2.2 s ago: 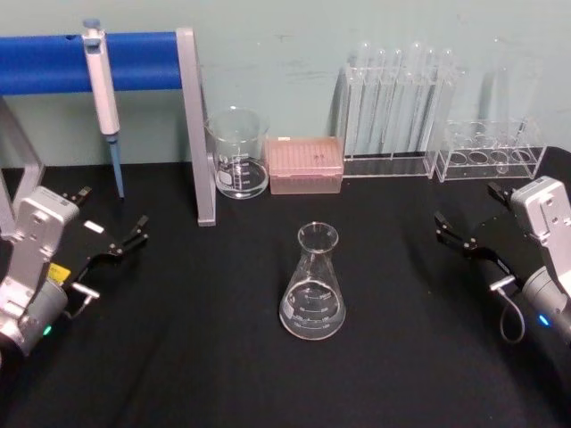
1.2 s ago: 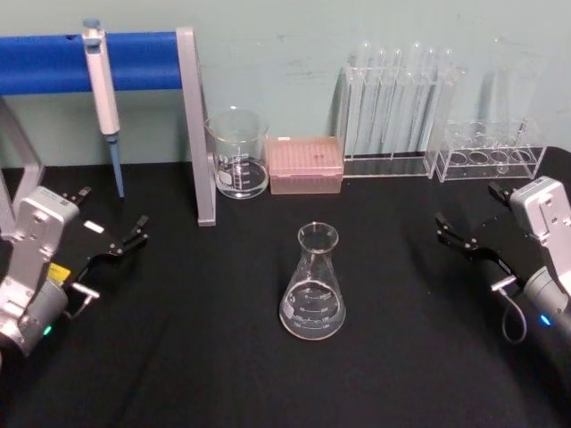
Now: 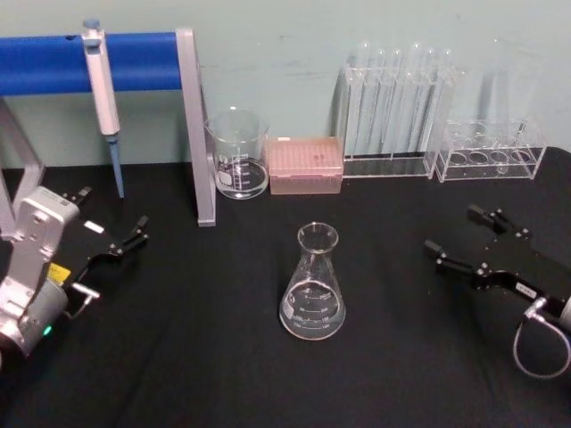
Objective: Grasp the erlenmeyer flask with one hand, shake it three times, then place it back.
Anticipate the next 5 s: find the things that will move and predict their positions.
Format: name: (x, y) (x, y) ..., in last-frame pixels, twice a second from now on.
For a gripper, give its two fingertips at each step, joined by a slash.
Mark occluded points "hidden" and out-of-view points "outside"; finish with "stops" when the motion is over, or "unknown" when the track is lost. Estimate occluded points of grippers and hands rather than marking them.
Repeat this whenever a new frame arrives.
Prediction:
robot's right gripper: (431, 248)/(472, 214) (394, 262)/(429, 222) (364, 273)/(393, 231) (336, 274)/(361, 233) (315, 277)/(338, 234) (307, 275)/(330, 233) (304, 274)/(327, 232) (303, 275)/(327, 232) (304, 275)/(327, 232) (304, 274)/(327, 232) (306, 267)/(322, 238)

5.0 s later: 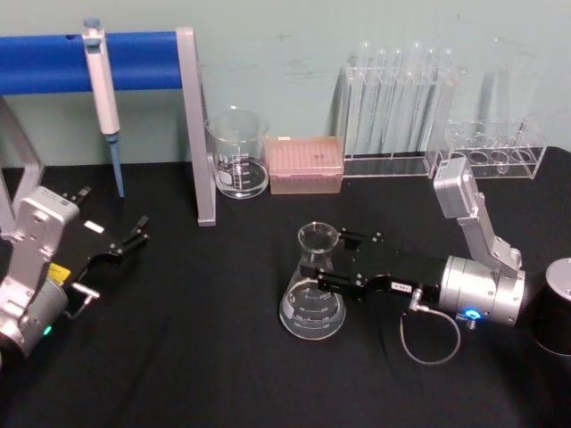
glass erlenmeyer flask: (313, 285) (313, 285) (316, 278) (324, 258) (357, 203) (382, 174) (389, 168) (365, 176) (321, 191) (309, 196) (380, 172)
robot's right gripper: (306, 267)/(322, 238) (309, 262)/(320, 243) (309, 262)/(320, 243) (323, 234)/(336, 216) (355, 176)/(374, 161) (390, 140)/(414, 128) (392, 141)/(416, 129) (373, 146)/(396, 133) (306, 172)/(325, 153) (297, 174)/(316, 154) (383, 143)/(407, 129)

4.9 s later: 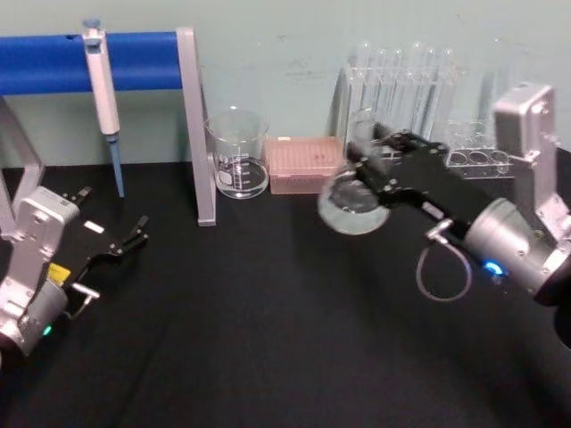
glass erlenmeyer flask: (358, 175) (470, 162) (411, 173) (352, 184) (325, 187) (391, 172) (428, 170) (384, 180) (348, 193) (317, 206) (314, 219)
robot's right gripper: (357, 149)/(380, 134) (471, 134)/(499, 125) (449, 139)/(476, 129) (347, 155)/(368, 139) (316, 166)/(336, 147) (392, 143)/(416, 130) (455, 139)/(482, 130) (402, 151)/(426, 139) (329, 173)/(348, 157) (316, 180)/(334, 163) (311, 195)/(328, 177)

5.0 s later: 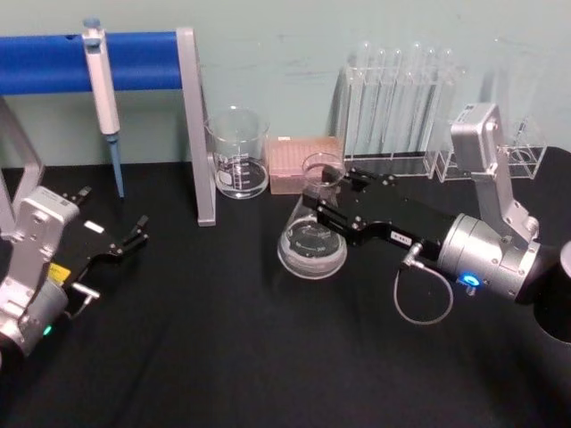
glass erlenmeyer flask: (314, 219) (314, 240) (315, 257) (313, 265) (312, 269) (312, 272) stops
robot's right gripper: (311, 195)/(328, 177) (313, 214)/(327, 196) (313, 235)/(326, 216) (310, 242)/(323, 223) (308, 246)/(321, 227) (307, 249)/(320, 230) (308, 250)/(320, 232) (308, 250)/(321, 232) (308, 251)/(321, 231) (302, 261)/(328, 223) (301, 262)/(329, 222)

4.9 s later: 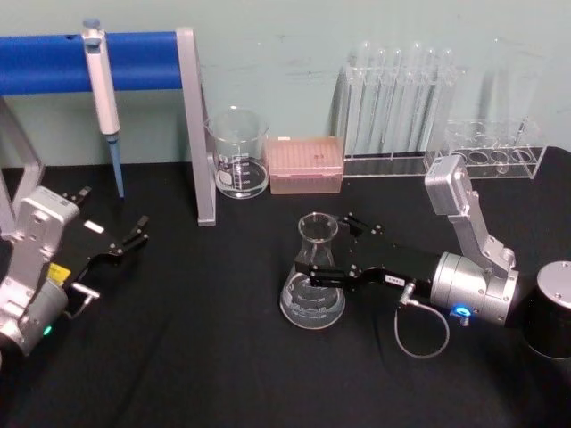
robot's right gripper: (301, 262)/(329, 222) (302, 263)/(330, 222) (312, 275)/(339, 234) (356, 275)/(385, 238) (389, 211)/(430, 183) (393, 176)/(443, 150) (403, 196)/(452, 175) (398, 213)/(445, 192) stops

